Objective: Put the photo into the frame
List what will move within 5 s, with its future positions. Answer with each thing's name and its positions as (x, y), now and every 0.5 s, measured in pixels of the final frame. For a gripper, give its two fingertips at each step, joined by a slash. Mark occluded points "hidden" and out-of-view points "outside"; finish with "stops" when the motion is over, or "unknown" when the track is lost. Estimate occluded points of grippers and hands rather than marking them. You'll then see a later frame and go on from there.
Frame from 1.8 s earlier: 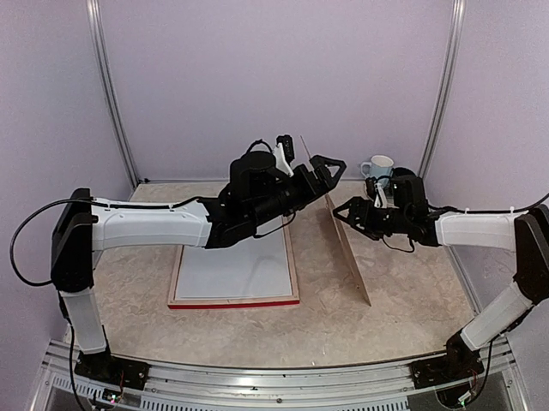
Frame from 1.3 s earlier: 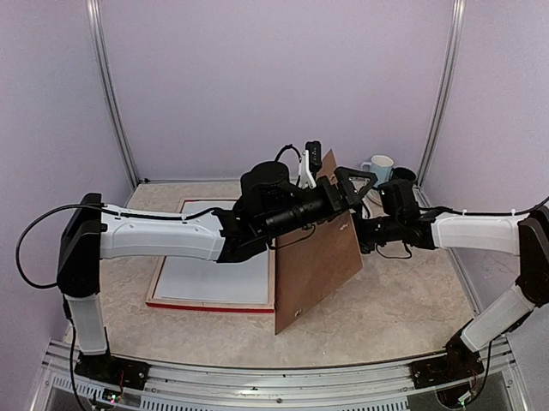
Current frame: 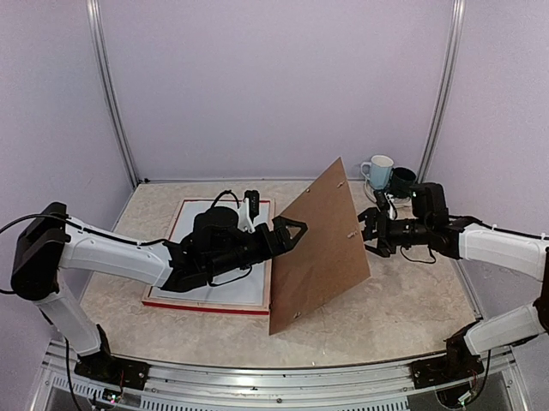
brown backing board: (317, 247) (315, 244) (320, 251) (320, 255) (318, 255) (315, 256) (323, 251) (316, 231) (297, 238) (290, 235) (287, 231)
red-edged wooden picture frame with white photo: (218, 250) (218, 250) (217, 250) (214, 250) (209, 249) (205, 249) stops
robot's left gripper: (282, 238)/(305, 227) (278, 244)/(302, 233) (279, 245)/(302, 234) (278, 250)/(301, 240) (274, 261)/(297, 251) (274, 263)/(298, 254) (253, 238)/(277, 225) (203, 218)/(231, 204) (194, 225)/(225, 215) (192, 240)/(221, 229) (151, 242)/(177, 225)
robot's right gripper: (344, 227)/(357, 242) (353, 215)/(357, 236) (357, 210)/(359, 231) (349, 230)/(356, 246) (352, 240)/(355, 247) (353, 248)/(353, 249) (365, 247)/(365, 247) (364, 232)/(363, 232) (345, 235)/(345, 235) (338, 232)/(338, 233) (332, 231)/(331, 231)

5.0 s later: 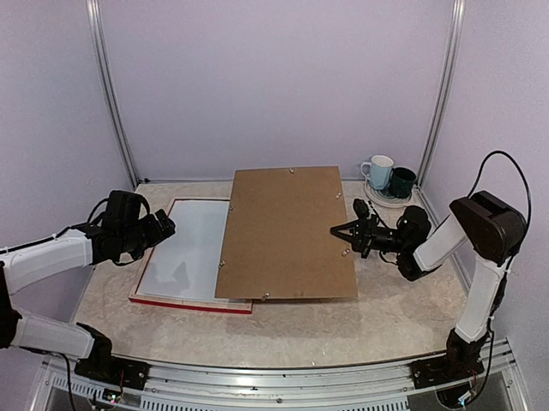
brown backing board: (287, 230) (286, 230) (285, 232) (287, 231) (293, 230) (297, 234) (299, 244) (298, 220) (298, 213) (296, 233) (284, 253)
red-edged wooden picture frame with white photo: (205, 249) (205, 249) (209, 248) (221, 248) (237, 250) (275, 270) stops
robot's left gripper: (147, 242)/(173, 224) (132, 256)/(154, 236) (148, 253)/(164, 241) (164, 255)/(171, 252) (181, 261)/(186, 260) (214, 278)/(219, 276) (213, 281)/(219, 279) (206, 277)/(215, 273) (197, 269)/(210, 263) stops
robot's right gripper: (331, 231)/(331, 231) (331, 232)/(330, 232) (330, 233)/(330, 233) (331, 233)/(331, 233) (338, 230)/(338, 230) (342, 234)/(342, 234) (344, 243)/(344, 243) (344, 226)/(344, 226) (346, 211)/(346, 211) (340, 229)/(340, 229) (322, 251)/(322, 251)

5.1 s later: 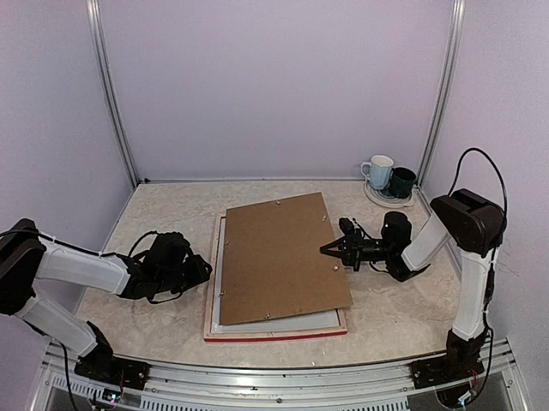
brown backing board: (280, 259) (276, 261) (274, 264) (274, 267) (274, 267) (273, 269) stops
robot's left gripper: (197, 274)/(211, 268) (200, 279)/(214, 273) (203, 283)/(216, 277) (208, 280)/(218, 275) (209, 279)/(218, 274) (205, 287)/(212, 285) (206, 288)/(213, 287) stops
robot's right gripper: (321, 251)/(321, 251) (316, 253)/(316, 253) (313, 257)/(313, 257) (315, 261)/(315, 261) (315, 262)/(315, 262) (313, 263)/(313, 263) (311, 263)/(311, 264) (308, 264)/(308, 264) (307, 263)/(307, 267) (307, 258)/(312, 267) (315, 254)/(326, 261)

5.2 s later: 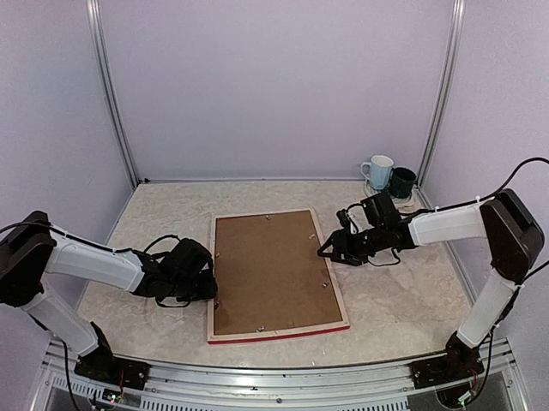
robot's left gripper: (208, 289)/(216, 287) (208, 289)/(216, 287) (208, 289)/(216, 287) (208, 289)/(216, 287) (208, 289)/(216, 287) (208, 289)/(216, 287) (208, 289)/(215, 287) (208, 289)/(216, 287) (207, 288)/(215, 286) (200, 264)/(214, 261) (229, 228)/(240, 225)
robot's right gripper: (318, 253)/(331, 259) (299, 268)/(318, 254) (277, 319)/(288, 290) (264, 328)/(272, 299) (260, 328)/(268, 298) (259, 332)/(267, 302) (257, 333)/(265, 303) (256, 326)/(266, 296) (253, 318)/(265, 288) (276, 259)/(297, 240) (274, 223)/(291, 215)

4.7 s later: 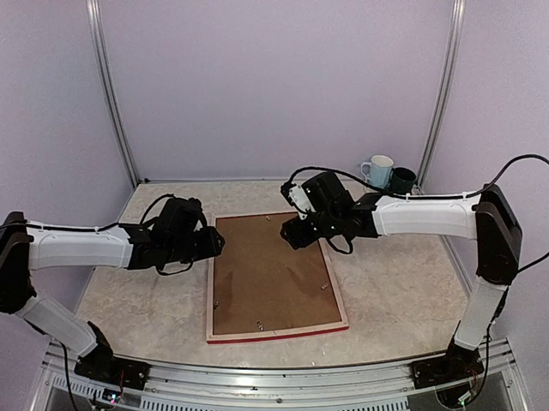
brown backing board: (270, 271) (270, 271) (270, 271) (270, 271) (270, 271) (270, 271) (270, 271) (271, 271) (272, 271) (274, 272) (280, 279)
red-edged wooden picture frame with white photo: (270, 271) (270, 271) (270, 271) (270, 271) (270, 271) (270, 271) (270, 271) (271, 271) (272, 272) (274, 273) (280, 280)
robot's left gripper: (210, 245)/(223, 241) (234, 237)/(244, 234) (240, 238)/(248, 236) (227, 225)/(235, 222) (232, 224)/(240, 221) (231, 224)/(239, 222) (228, 222)/(237, 219) (202, 227)/(219, 223) (201, 259)/(217, 256) (212, 265)/(225, 263) (216, 275)/(231, 273)
robot's right gripper: (282, 235)/(301, 224) (275, 233)/(291, 226) (282, 238)/(296, 232) (281, 235)/(297, 229) (277, 228)/(293, 223) (276, 228)/(292, 223) (279, 227)/(295, 222) (301, 227)/(323, 220) (314, 265)/(334, 258) (318, 275)/(334, 270) (333, 279)/(349, 276)

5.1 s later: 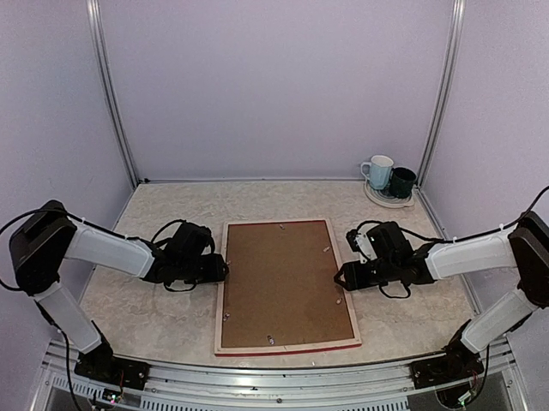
robot's left gripper: (212, 272)/(227, 270) (212, 266)/(228, 265) (214, 263)/(228, 264) (213, 262)/(227, 263) (217, 260)/(225, 261) (218, 259)/(224, 260) (220, 258)/(225, 258) (207, 245)/(220, 243) (199, 261)/(218, 259) (207, 262)/(222, 260) (211, 259)/(224, 257)
robot's right gripper: (335, 279)/(350, 276) (338, 281)/(346, 280) (338, 281)/(346, 280) (337, 281)/(345, 280) (336, 279)/(343, 279) (337, 279)/(342, 278) (337, 278)/(343, 277) (337, 278)/(342, 278) (329, 273)/(342, 270) (319, 241)/(335, 238) (314, 244)/(330, 240)

